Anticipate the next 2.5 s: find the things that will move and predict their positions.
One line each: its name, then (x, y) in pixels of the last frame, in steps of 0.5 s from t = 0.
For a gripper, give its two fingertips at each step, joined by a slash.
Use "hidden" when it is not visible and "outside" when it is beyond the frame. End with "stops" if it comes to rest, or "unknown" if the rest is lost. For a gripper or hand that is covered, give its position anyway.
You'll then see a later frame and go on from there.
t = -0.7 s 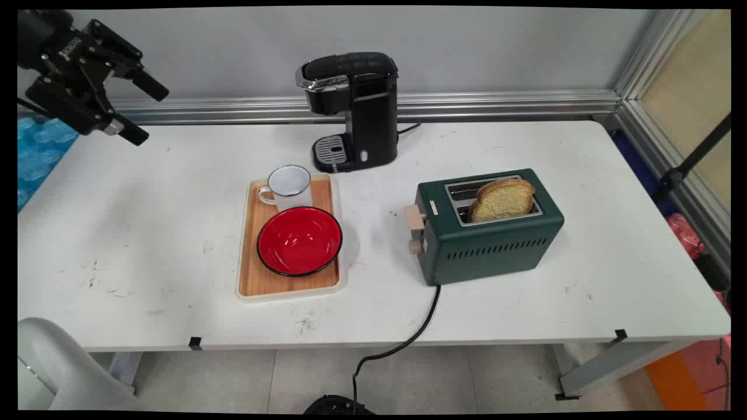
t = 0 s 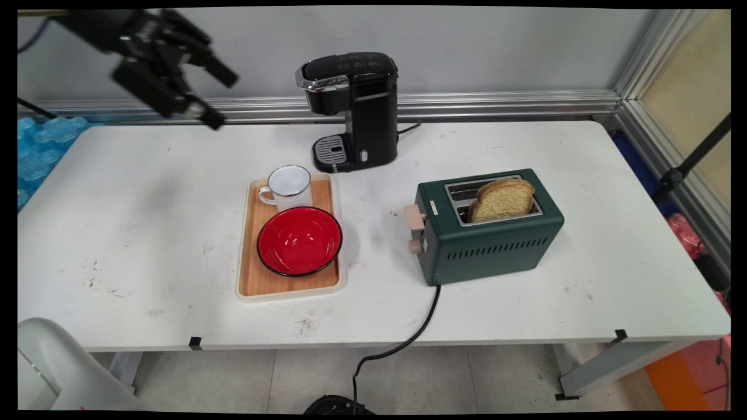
robot gripper: (219, 124)/(235, 82) (320, 138)/(324, 103) (364, 162)/(368, 139) (395, 188)/(399, 179) (411, 204)/(416, 200) (413, 214)/(418, 210)

